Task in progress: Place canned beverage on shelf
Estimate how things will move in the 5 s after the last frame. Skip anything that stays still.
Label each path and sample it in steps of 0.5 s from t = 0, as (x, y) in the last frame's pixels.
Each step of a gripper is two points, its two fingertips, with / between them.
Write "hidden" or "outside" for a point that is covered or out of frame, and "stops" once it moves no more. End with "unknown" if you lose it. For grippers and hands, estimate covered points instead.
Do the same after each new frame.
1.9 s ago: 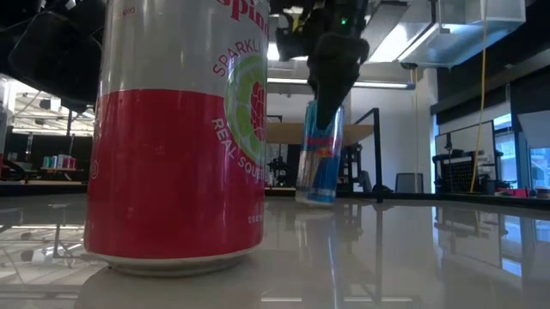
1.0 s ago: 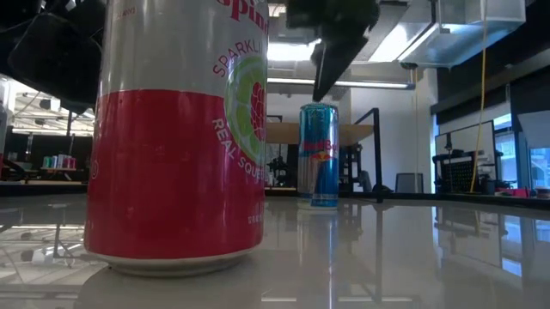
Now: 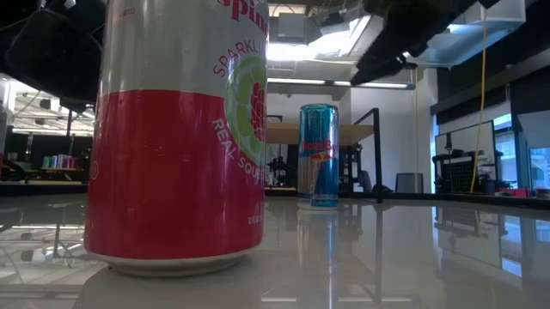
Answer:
blue and silver Red Bull can: (319, 156) (319, 156) (319, 156) (319, 156) (313, 140) (298, 101) (282, 61) (270, 30) (262, 36) hidden hidden
robot's right gripper: (355, 67)/(350, 83) (330, 61)/(329, 80) (311, 72)/(311, 90) (308, 96)/(311, 108) (306, 124)/(310, 128) (307, 120)/(310, 123) (280, 37)/(284, 47) (274, 1)/(281, 12) (256, 15)/(264, 25) (245, 53)/(253, 59) (243, 71)/(251, 76)

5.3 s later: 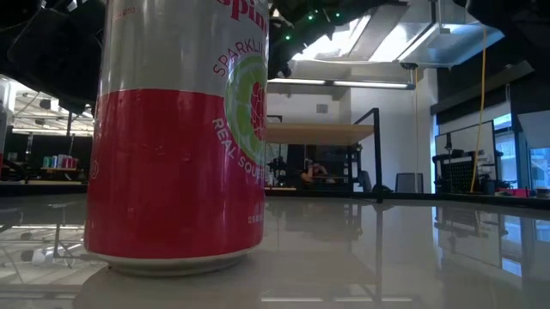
robot's left gripper: (173, 130)/(164, 117) (173, 130)/(164, 117) (173, 130)/(163, 117) (173, 130)/(163, 116) (172, 130)/(156, 114) (170, 132)/(148, 118) (167, 135)/(141, 124) stops
robot's right gripper: (239, 74)/(249, 80) (236, 71)/(248, 77) (259, 44)/(269, 52) (346, 37)/(347, 50) (456, 24)/(448, 47) outside outside outside stops

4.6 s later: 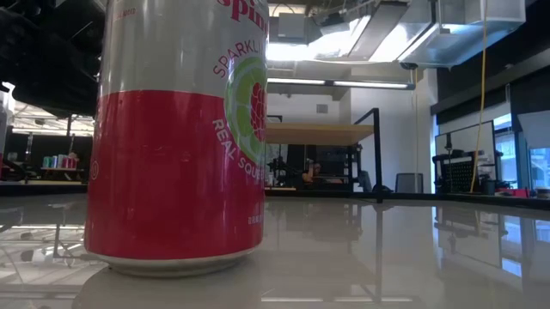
blue and silver Red Bull can: hidden hidden hidden hidden hidden hidden (464, 56) (381, 98) (309, 134) (283, 141) (256, 149)
robot's left gripper: (166, 136)/(139, 126) (166, 136)/(139, 126) (166, 136)/(139, 126) (166, 137)/(139, 126) (164, 140)/(137, 131) (165, 140)/(138, 131) (170, 127)/(146, 110) (176, 124)/(152, 115) (192, 123)/(179, 119) (193, 113)/(180, 96) (195, 106)/(182, 89)
robot's right gripper: outside outside outside outside outside outside outside (363, 116)/(376, 109) (278, 102)/(283, 112) (242, 111)/(244, 116) (229, 129)/(233, 132)

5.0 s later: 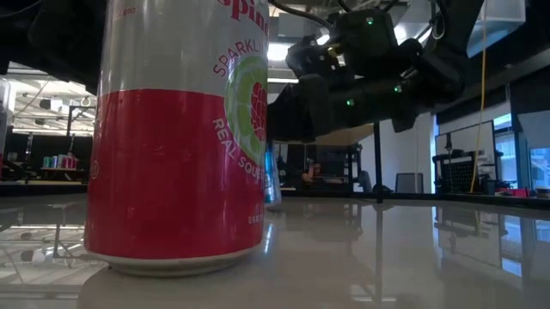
blue and silver Red Bull can: (256, 149) (262, 150) (262, 150) (262, 132) (263, 113) (263, 94) (252, 43) hidden hidden hidden hidden
robot's left gripper: (195, 106)/(182, 89) (207, 96)/(197, 76) (246, 86)/(242, 68) (280, 109)/(278, 97) (277, 128)/(274, 122) (278, 76)/(278, 69) (253, 26)/(260, 22) (243, 61)/(255, 57) (247, 69)/(259, 66) (251, 67)/(263, 63) (246, 70)/(258, 68)
robot's right gripper: (229, 129)/(233, 132) (250, 102)/(249, 111) outside/(296, 14) outside/(295, 14) outside/(296, 16) outside/(297, 21) stops

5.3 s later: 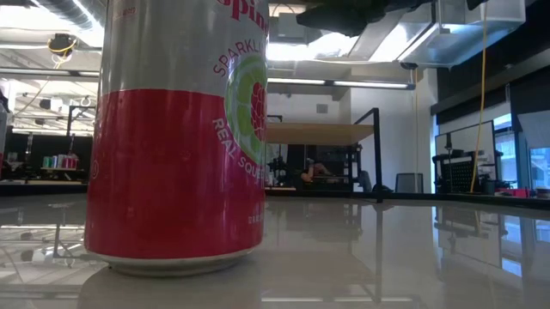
robot's left gripper: (246, 71)/(258, 68) (244, 71)/(257, 69) (242, 72)/(256, 70) (241, 21)/(253, 12) (182, 23)/(188, 19) (139, 69)/(138, 68) (73, 90)/(66, 78) (11, 98)/(12, 98) outside outside outside

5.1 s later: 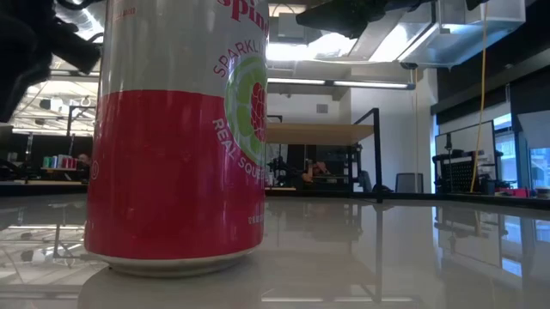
robot's left gripper: (8, 127)/(2, 126) (82, 129)/(77, 132) (88, 132)/(80, 135) (82, 138)/(77, 145) (73, 145)/(66, 143) (2, 101)/outside outside outside outside (101, 82)/(97, 70) (194, 103)/(186, 95)
robot's right gripper: outside/(297, 21) outside/(297, 22) outside/(297, 22) outside/(297, 22) outside/(297, 22) outside/(297, 22) outside/(297, 22) outside/(297, 22) outside/(297, 21) (320, 27)/(312, 53) (334, 92)/(327, 103)

